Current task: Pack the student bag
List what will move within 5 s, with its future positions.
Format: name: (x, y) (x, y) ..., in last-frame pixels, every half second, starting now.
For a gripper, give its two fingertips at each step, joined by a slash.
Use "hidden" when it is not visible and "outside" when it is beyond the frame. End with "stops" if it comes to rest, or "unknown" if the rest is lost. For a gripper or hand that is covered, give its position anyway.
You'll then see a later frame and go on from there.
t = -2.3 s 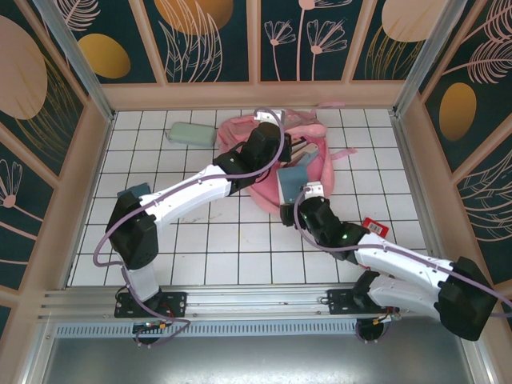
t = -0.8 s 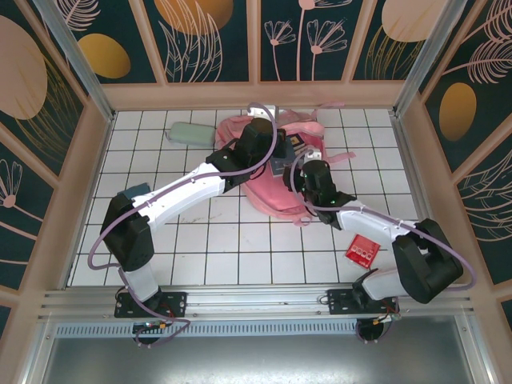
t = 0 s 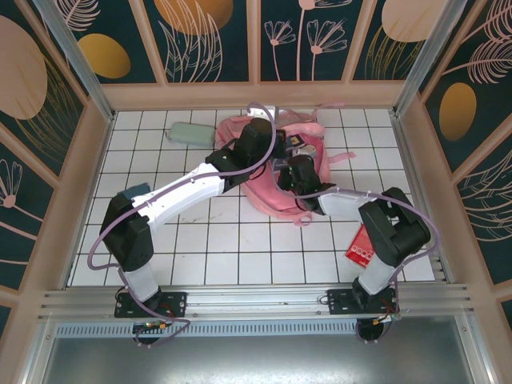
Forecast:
blue-grey notebook: (280, 155) hidden (289, 149) (289, 151) stops
flat red box: (367, 243) (367, 243) (367, 243) (367, 243) (360, 239) (342, 227) (342, 227) (340, 225) (337, 223) (332, 220) (323, 214)
robot's left gripper: (280, 132)/(281, 132) (278, 133)/(279, 133) (279, 135)/(280, 135) (278, 142)/(279, 142) (276, 146)/(277, 146) stops
robot's right gripper: (285, 172)/(285, 172) (285, 155)/(287, 155) (292, 175)/(301, 177) (336, 200)/(356, 214) (366, 219)/(381, 244) (341, 208)/(356, 227) (343, 214)/(360, 232) (344, 224)/(346, 226) (342, 218)/(351, 227) (337, 220)/(346, 230) (324, 213)/(331, 221)

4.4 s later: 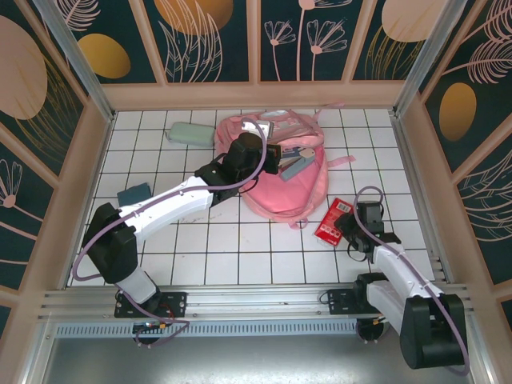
flat red box: (334, 222) (325, 216) (318, 211) (316, 209) (318, 201) (320, 189) (322, 177) (304, 168) (271, 161) (263, 158) (262, 157)
robot's left gripper: (277, 147)/(278, 147) (278, 147)/(278, 147) (278, 147)/(278, 147) (278, 147)/(278, 147) (278, 147)/(278, 147) (278, 147)/(278, 147) (278, 145)/(278, 145) (283, 132)/(284, 132) stops
robot's right gripper: (339, 222)/(349, 232) (325, 214)/(333, 222) (320, 209)/(327, 215) (319, 211)/(321, 213) (328, 206)/(328, 206) (336, 203)/(336, 203) (333, 186)/(333, 186) (304, 174)/(304, 174) (277, 157)/(277, 157) (266, 148)/(266, 149) (263, 150)/(272, 157)

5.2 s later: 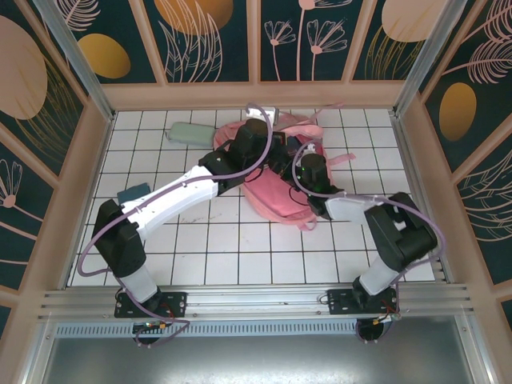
pink backpack: (275, 167) (270, 172) (276, 173) (282, 175) (288, 176) (296, 177) stops
mint green case: (192, 134) (191, 134) (190, 133) (190, 133) (189, 133) (189, 133) (189, 134) (190, 135) (191, 136) (193, 154) (196, 176)
robot's left gripper: (280, 133)/(280, 134) (265, 143)/(266, 143) (262, 158)/(262, 158) (259, 169)/(259, 169) (281, 170)/(282, 170) (267, 164)/(282, 167) (203, 136)/(227, 127) (186, 120)/(206, 107) (191, 123)/(209, 111) (203, 147)/(219, 136) (189, 189)/(209, 176)
robot's right gripper: (271, 157)/(280, 164) (300, 170)/(316, 181) (297, 156)/(307, 170) (292, 152)/(294, 155) (322, 163)/(322, 165) (330, 166)/(331, 168) (327, 165)/(328, 166) (325, 166)/(326, 167) stops

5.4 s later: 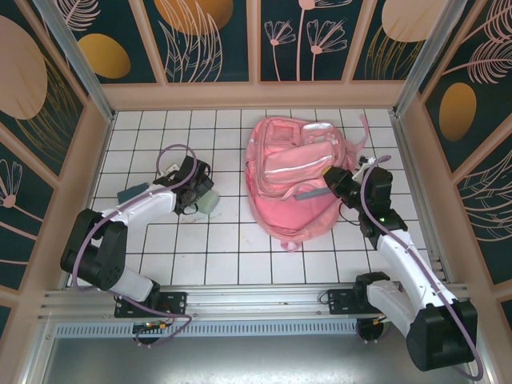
mint green case: (198, 194) (200, 193) (201, 193) (202, 194) (227, 204) (255, 212) (271, 206) (275, 204) (280, 202) stops
robot's left gripper: (181, 202)/(202, 183) (186, 201)/(206, 183) (184, 202)/(206, 189) (188, 198)/(202, 191) (225, 209)/(241, 204) (256, 215)/(271, 210) (270, 208)/(285, 201) (268, 203)/(291, 190) (252, 195)/(276, 184) (187, 186)/(211, 168) (131, 197)/(150, 175)

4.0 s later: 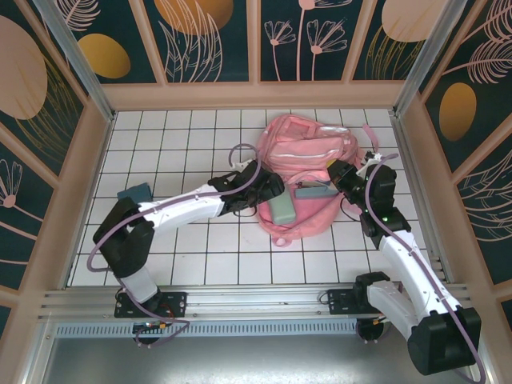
dark teal wallet: (134, 196) (135, 196) (135, 196) (136, 196) (139, 196) hidden (208, 202) (209, 202) (210, 199) stops
robot's left gripper: (252, 195)/(276, 184) (186, 186)/(210, 168) (130, 198)/(150, 176) (133, 192)/(152, 172) (150, 197)/(169, 178) (203, 200)/(224, 189) (200, 212)/(219, 195) (201, 211)/(221, 193) (197, 191)/(218, 176) (195, 198)/(221, 191) (197, 197)/(223, 197)

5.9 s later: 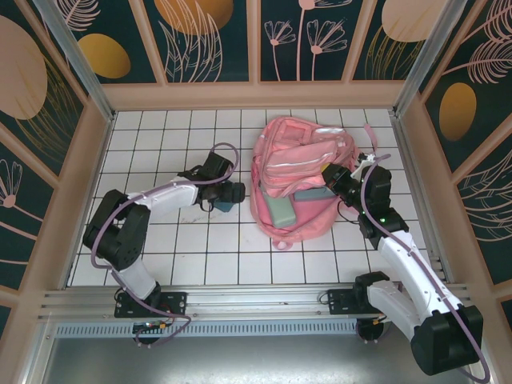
mint green case: (278, 205) (278, 205) (278, 205) (278, 205) hidden hidden (278, 205) (278, 205) (281, 206) (286, 207) (289, 208)
dark teal wallet: (222, 197) (226, 196) (230, 193) (247, 198) (274, 206) (297, 205) (307, 201) (305, 203) (307, 203) (312, 204) (317, 206)
robot's left gripper: (213, 192)/(238, 193) (213, 195)/(237, 201) (216, 196)/(236, 201) (233, 197)/(250, 201) (256, 223)/(273, 230) (287, 202)/(305, 207) (286, 192)/(315, 196) (253, 190)/(282, 192) (253, 194)/(278, 193) (240, 179)/(265, 176) (248, 154)/(262, 152)
robot's right gripper: (324, 167)/(325, 168) (324, 167)/(325, 168) (324, 167)/(325, 168) (324, 167)/(325, 168) (324, 167)/(325, 168) (325, 167)/(326, 168) (326, 169)/(327, 170) (326, 169)/(327, 171) (327, 182)/(329, 184) (335, 185)/(336, 186) (335, 186)/(337, 187)

